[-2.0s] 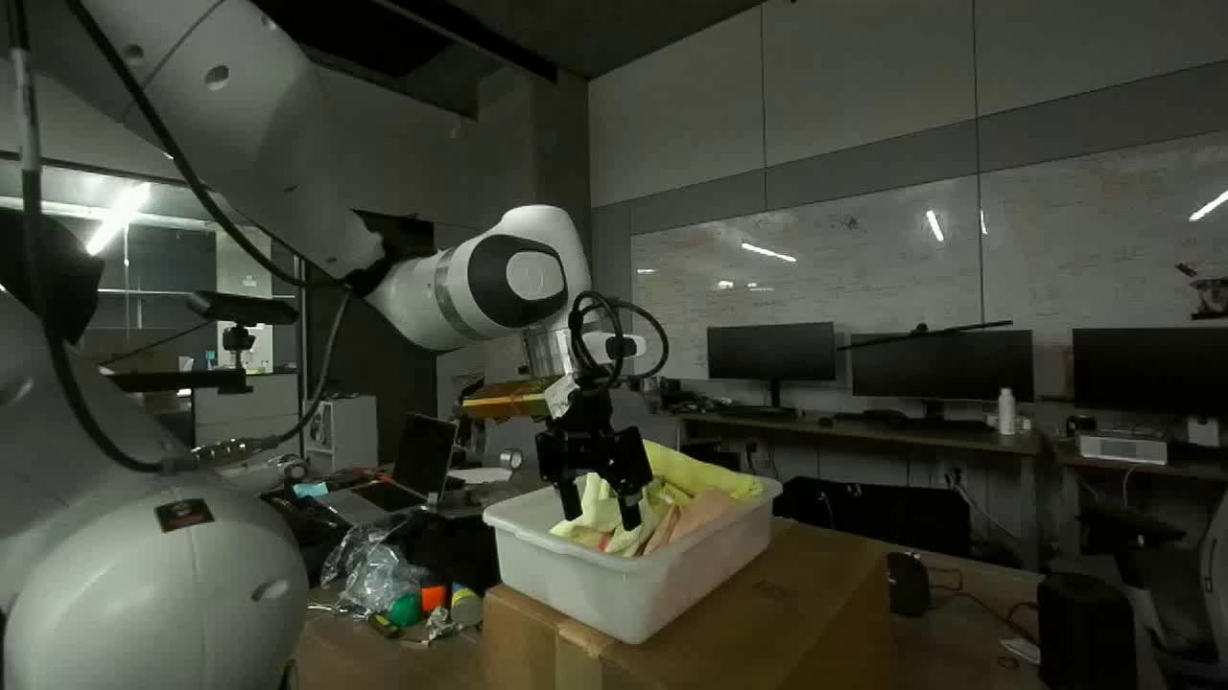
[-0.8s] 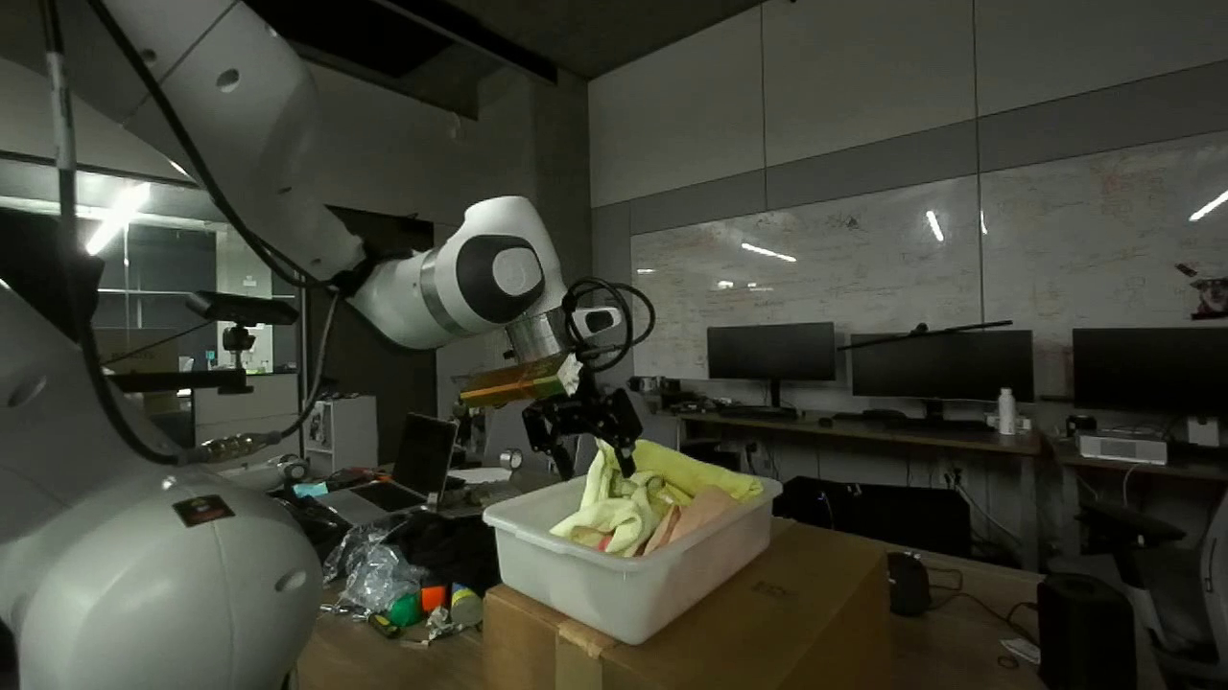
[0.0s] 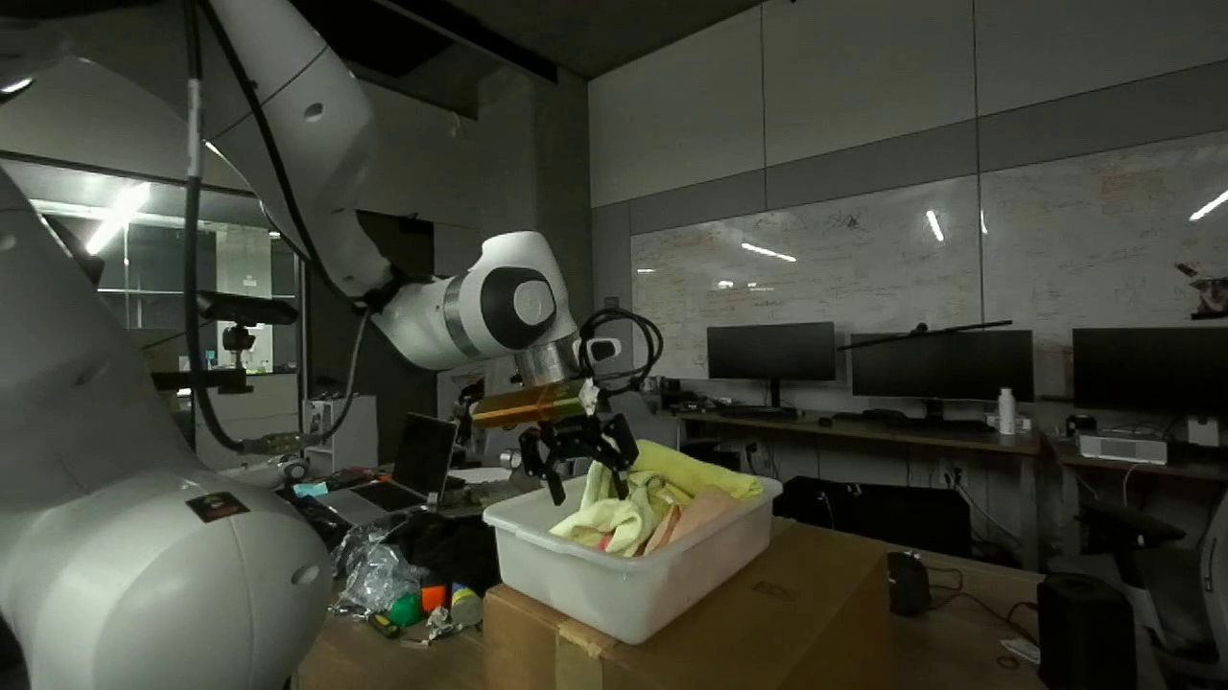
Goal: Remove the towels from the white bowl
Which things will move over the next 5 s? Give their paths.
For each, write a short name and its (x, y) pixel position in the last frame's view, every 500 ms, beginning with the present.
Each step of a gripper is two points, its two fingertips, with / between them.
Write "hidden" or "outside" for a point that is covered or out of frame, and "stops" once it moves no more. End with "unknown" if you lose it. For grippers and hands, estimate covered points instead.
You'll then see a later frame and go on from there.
pale green towel: (612, 512) (612, 517) (615, 519) (616, 518) (619, 504) (619, 453) (580, 391) (517, 360) (524, 386) (532, 405) (520, 415)
gripper: (623, 495)/(564, 501) (626, 526)/(567, 530) (614, 540)/(589, 541) (611, 536)/(608, 536) (625, 479)/(622, 479) (626, 382)/(624, 382) (573, 290)/(571, 290) (516, 229)/(515, 231) (524, 255)/(523, 256) (549, 288)/(547, 290) (529, 295)/(527, 296)

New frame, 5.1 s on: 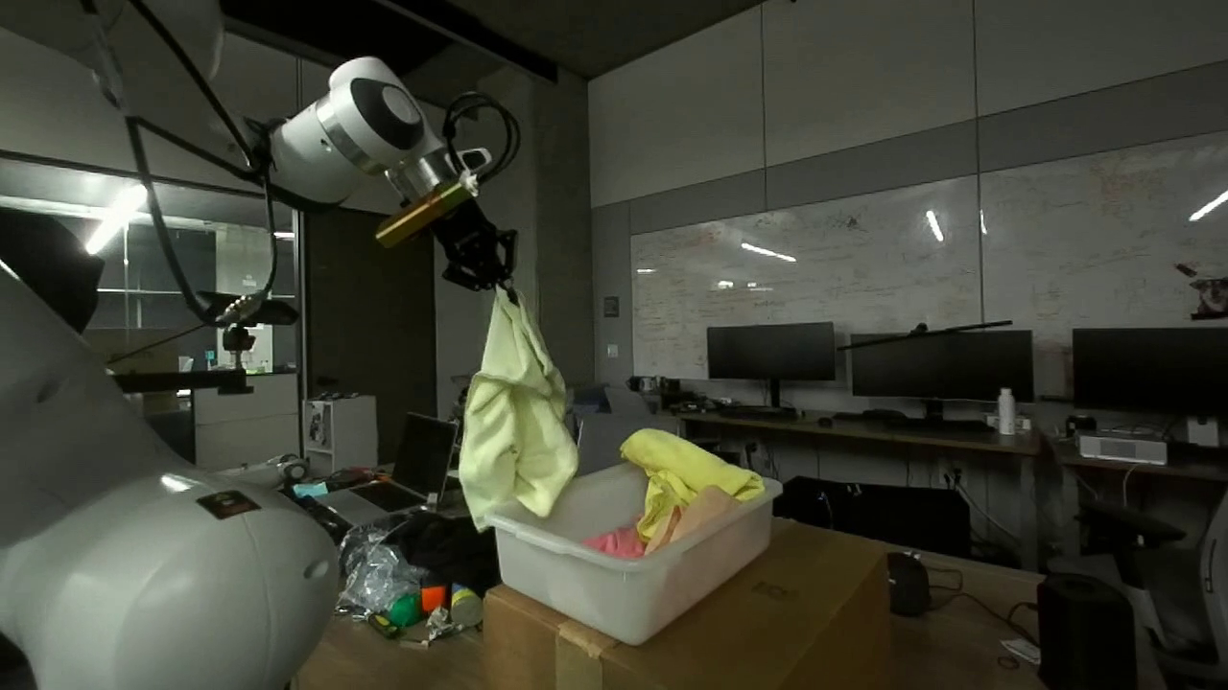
pale green towel: (516, 418) (487, 431) (459, 443) (435, 446) (415, 443) (395, 440) (392, 535) (393, 655) stops
gripper: (518, 301)/(516, 302) (473, 322)/(471, 323) (445, 334)/(442, 335) (422, 342)/(420, 343) (425, 337)/(423, 338) (414, 339)/(411, 339) (415, 332)/(401, 332) (486, 326)/(445, 334) (591, 347)/(540, 363) (664, 394)/(611, 414) (680, 424)/(628, 444)

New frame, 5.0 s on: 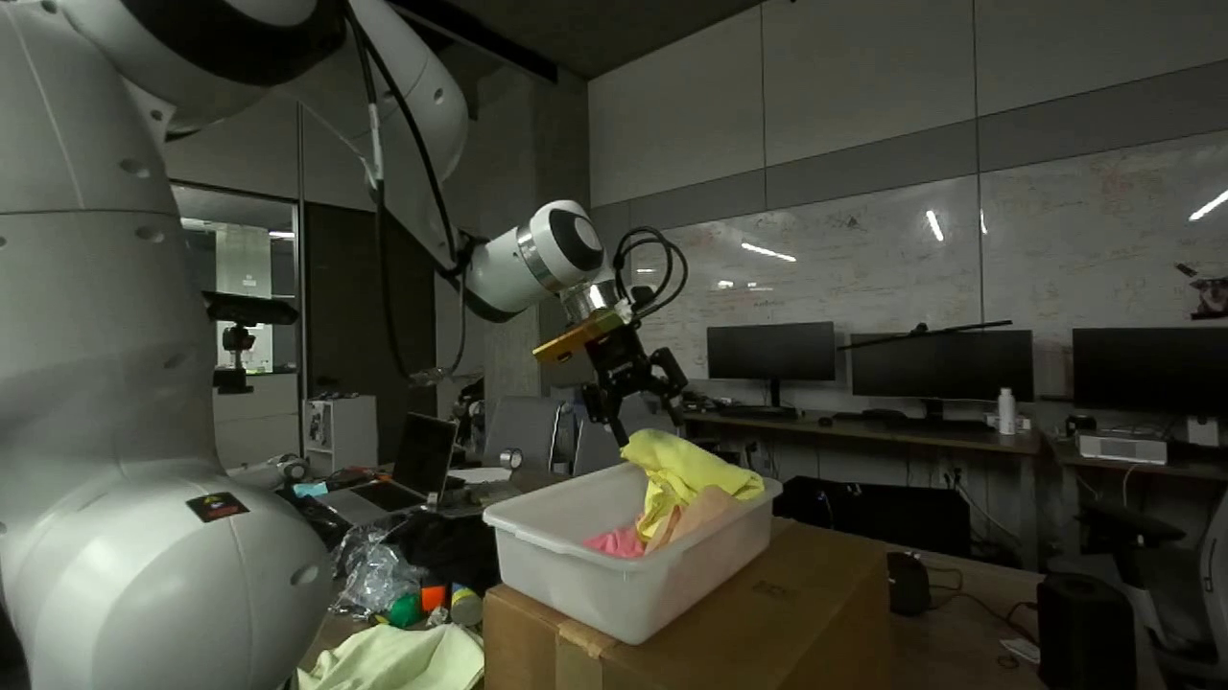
yellow towel: (685, 479) (685, 479) (687, 483) (688, 488) (689, 491) (689, 492) (688, 474) (668, 414) (628, 393) (552, 419) (476, 427)
gripper: (680, 424)/(628, 444) (684, 431)/(630, 451) (695, 458)/(640, 478) (703, 475)/(649, 494) (701, 487)/(667, 498) (689, 494)/(681, 497) (690, 456)/(682, 458) (670, 370)/(662, 372) (632, 353)/(625, 356) (552, 384)/(545, 387) (478, 401)/(471, 403)

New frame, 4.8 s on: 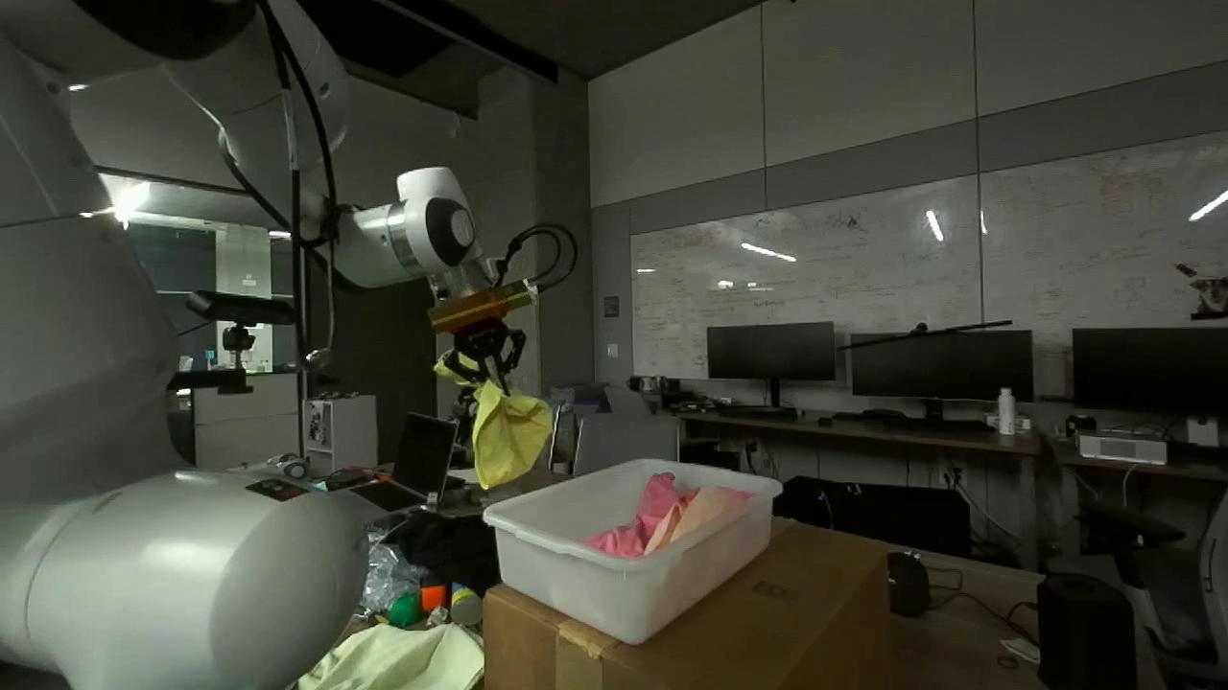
yellow towel: (503, 422) (441, 447) (439, 633) (430, 663) stops
gripper: (506, 394)/(499, 397) (450, 415)/(442, 416) (456, 423)/(424, 425) (538, 413)/(485, 423) (623, 449)/(565, 457) (679, 478)/(619, 482) (689, 491)/(635, 493) (679, 490)/(625, 485) (687, 519)/(633, 513) (690, 541)/(637, 534) (678, 542)/(656, 539)

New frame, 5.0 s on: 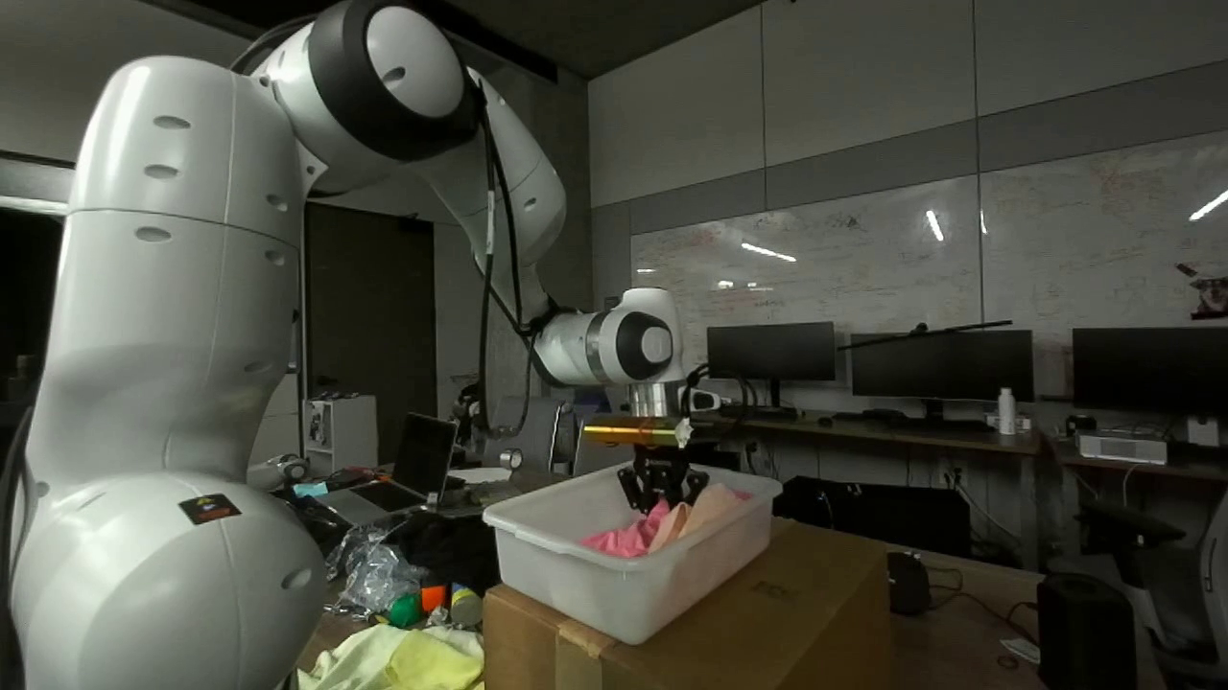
pink cloth: (649, 531) (650, 511) (645, 443) (619, 398) (553, 406) (487, 414) (430, 424) (397, 485) (397, 648) stops
peach printed cloth: (691, 533) (689, 527) (664, 495) (629, 474) (575, 483) (522, 492) (454, 506) (402, 552) (412, 657) stops
gripper: (678, 542)/(656, 539) (677, 507)/(673, 507) (666, 407)/(662, 407) (630, 344)/(627, 344) (583, 335)/(580, 335) (495, 363)/(491, 363) (433, 383)/(428, 382) (402, 393)/(397, 392) (425, 392)/(398, 387) (512, 388)/(459, 391) (575, 402)/(518, 417)

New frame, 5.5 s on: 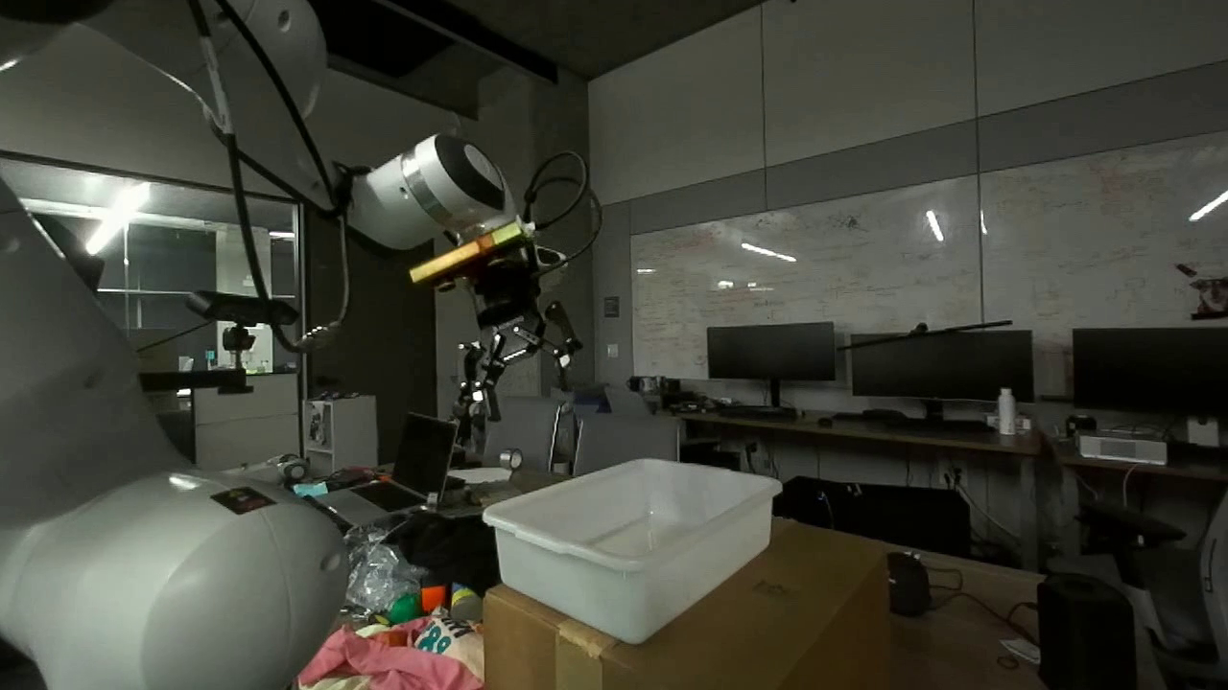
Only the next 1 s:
gripper: (569, 390)/(503, 418) (551, 381)/(479, 411) (555, 385)/(486, 412)

